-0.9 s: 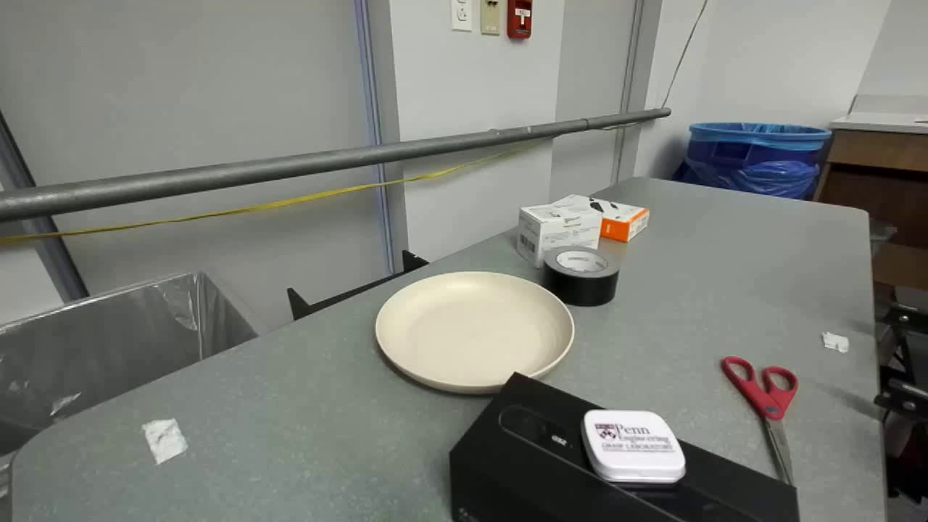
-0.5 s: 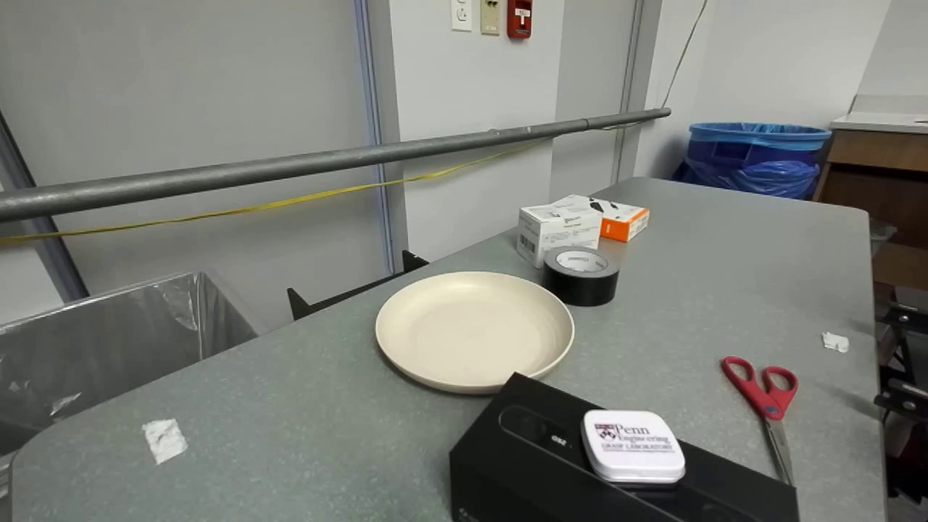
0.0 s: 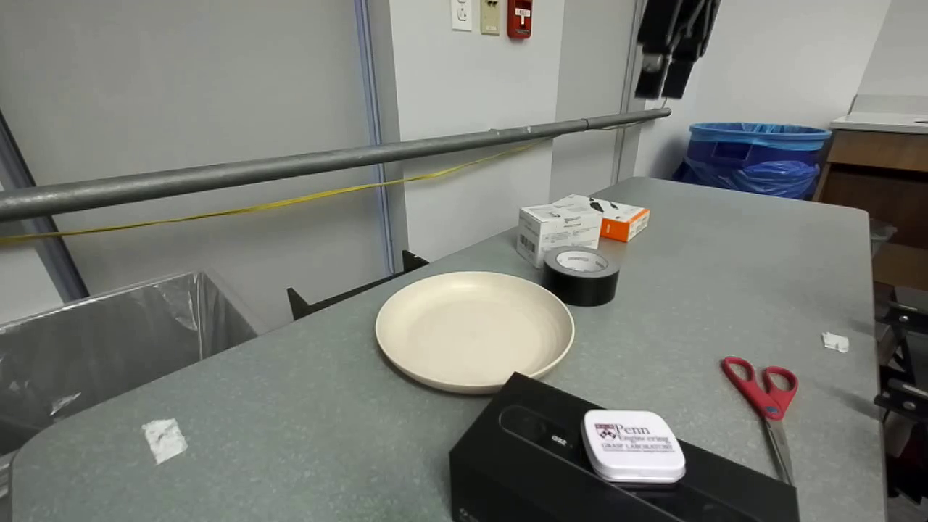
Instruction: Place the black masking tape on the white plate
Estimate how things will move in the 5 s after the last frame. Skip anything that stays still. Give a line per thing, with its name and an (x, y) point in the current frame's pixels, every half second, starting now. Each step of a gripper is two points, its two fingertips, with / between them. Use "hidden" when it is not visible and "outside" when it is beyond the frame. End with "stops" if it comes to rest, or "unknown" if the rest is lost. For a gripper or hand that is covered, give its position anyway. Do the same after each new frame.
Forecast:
black tape roll: (581, 276) (581, 276) (581, 276) (581, 276) (581, 276) (581, 276) (578, 273) (565, 256) (522, 232) (495, 284) (492, 298)
robot gripper: (647, 97)/(673, 97) (613, 176)/(639, 165) (592, 208)/(622, 195) (573, 238)/(607, 223) (554, 267)/(592, 251) (547, 280)/(574, 267) (546, 283)/(562, 274) (536, 267)/(548, 258) (492, 238)/(503, 231) (463, 296)/(476, 286) (450, 303)/(476, 285)

